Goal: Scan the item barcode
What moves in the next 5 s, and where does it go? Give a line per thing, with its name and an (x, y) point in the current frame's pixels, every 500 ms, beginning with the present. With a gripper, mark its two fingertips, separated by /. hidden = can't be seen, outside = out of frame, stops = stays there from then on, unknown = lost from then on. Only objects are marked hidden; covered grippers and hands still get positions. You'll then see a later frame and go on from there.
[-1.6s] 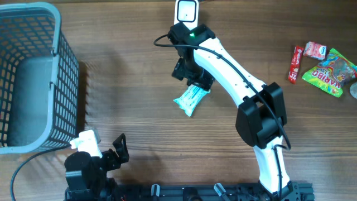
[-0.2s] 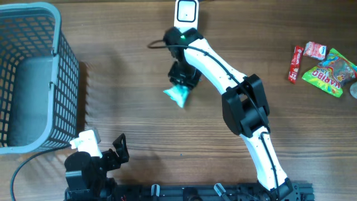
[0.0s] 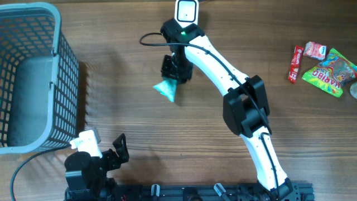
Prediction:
teal snack packet: (168, 87) (142, 70) (116, 53) (125, 57) (137, 63) (157, 53) (182, 33) (204, 33) (225, 40) (246, 47) (282, 72)
robot's right gripper: (162, 80)/(172, 82) (119, 60)/(122, 60) (114, 52)/(114, 50) (116, 54)/(115, 53) (134, 62)/(135, 64) (159, 67)/(160, 68) (194, 35)/(196, 36) outside (182, 1)/(184, 0) (231, 33)/(234, 33) (307, 70)/(310, 71)

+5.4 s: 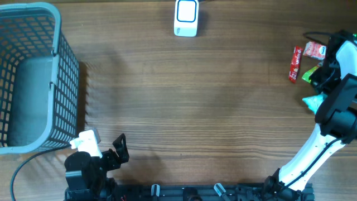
robot's left gripper: (96, 143)/(123, 136) (96, 143)/(123, 136) (96, 143)/(123, 136) (96, 143)/(123, 136) (96, 143)/(123, 136) (96, 143)/(123, 136) (96, 143)/(123, 136) (96, 143)/(123, 136) (96, 143)/(123, 136) (96, 141)/(123, 135) (91, 108)/(119, 105)
robot's right gripper: (323, 96)/(327, 97) (310, 40)/(342, 55) (331, 47)/outside (352, 50)/outside (314, 85)/(355, 87) (283, 95)/(315, 94) (264, 100)/(291, 101) stops

